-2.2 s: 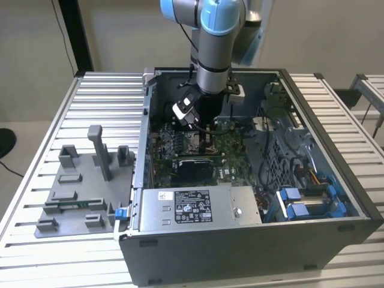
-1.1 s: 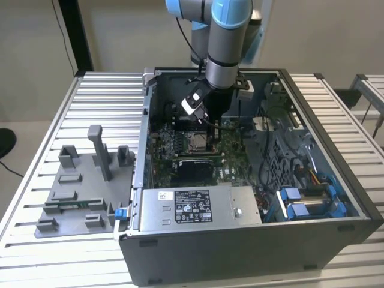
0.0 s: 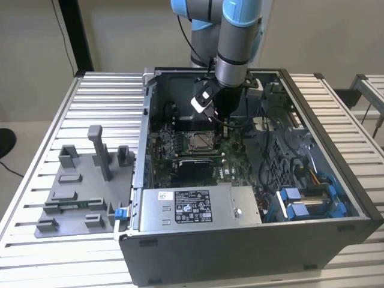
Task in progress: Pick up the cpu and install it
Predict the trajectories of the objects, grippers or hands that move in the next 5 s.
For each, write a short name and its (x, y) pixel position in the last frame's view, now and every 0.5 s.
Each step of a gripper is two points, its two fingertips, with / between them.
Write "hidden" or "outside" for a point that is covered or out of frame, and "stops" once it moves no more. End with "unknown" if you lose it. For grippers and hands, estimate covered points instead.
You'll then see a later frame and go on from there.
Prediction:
gripper: (202, 131)/(202, 131) (203, 130)/(203, 130) (201, 129)/(201, 129) (199, 129)/(199, 129) (197, 129)/(197, 129) (196, 128)/(196, 128) stops

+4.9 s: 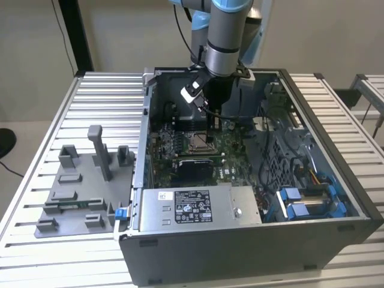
gripper: (194, 126)/(194, 126) (195, 123)/(195, 123) (194, 120)/(194, 120) (189, 119)/(189, 119) (187, 118)/(187, 118) (185, 117)/(185, 117) (184, 117)/(184, 117) (183, 117)/(183, 117) (183, 118)/(183, 118) (183, 119)/(183, 119) (182, 121)/(182, 121)

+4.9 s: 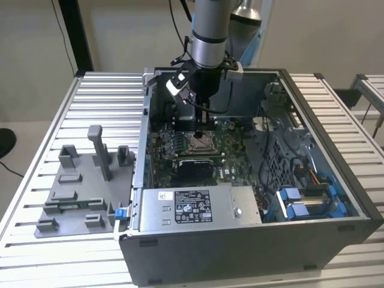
gripper: (182, 121)/(182, 121) (181, 121)/(181, 121) (180, 123)/(180, 123) (179, 123)/(179, 123) (177, 124)/(177, 124) (177, 125)/(177, 125) stops

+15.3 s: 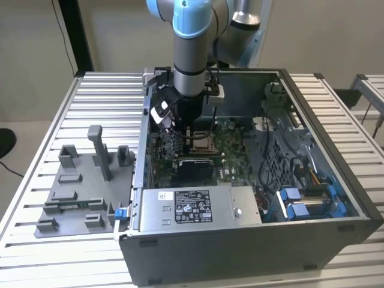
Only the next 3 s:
gripper: (170, 134)/(170, 134) (169, 131)/(169, 131) (169, 128)/(169, 128) (169, 124)/(169, 124) (170, 121)/(170, 121) (170, 118)/(170, 118) (171, 113)/(171, 113)

